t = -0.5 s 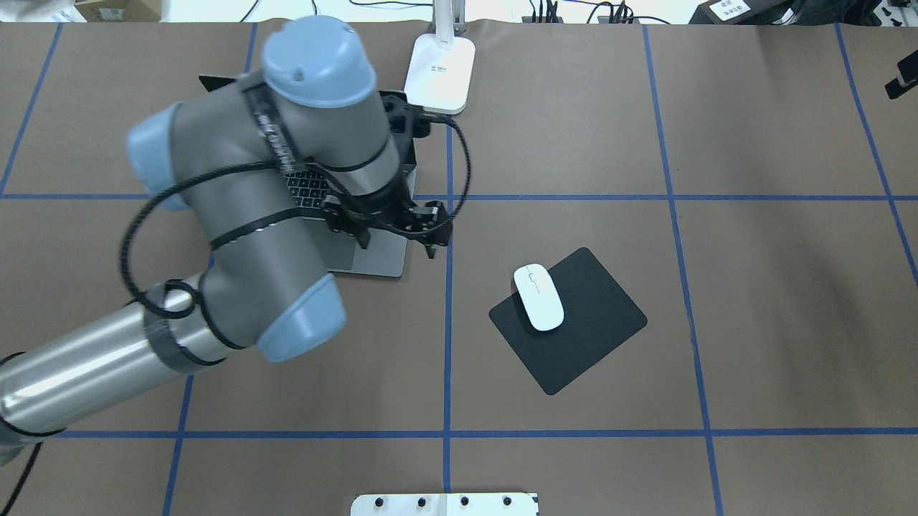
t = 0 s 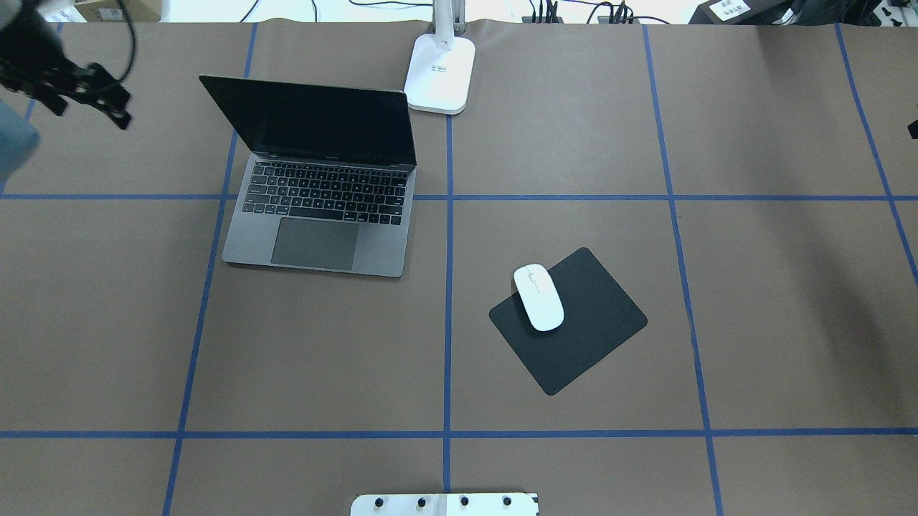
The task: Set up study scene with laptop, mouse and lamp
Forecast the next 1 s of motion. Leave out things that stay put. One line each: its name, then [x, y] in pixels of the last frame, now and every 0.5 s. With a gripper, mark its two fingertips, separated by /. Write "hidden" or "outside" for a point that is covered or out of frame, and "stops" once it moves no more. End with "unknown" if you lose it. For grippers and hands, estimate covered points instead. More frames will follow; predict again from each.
robot's left gripper: [69, 112]/[131, 126] outside outside
robot's right gripper: [914, 127]/outside outside outside

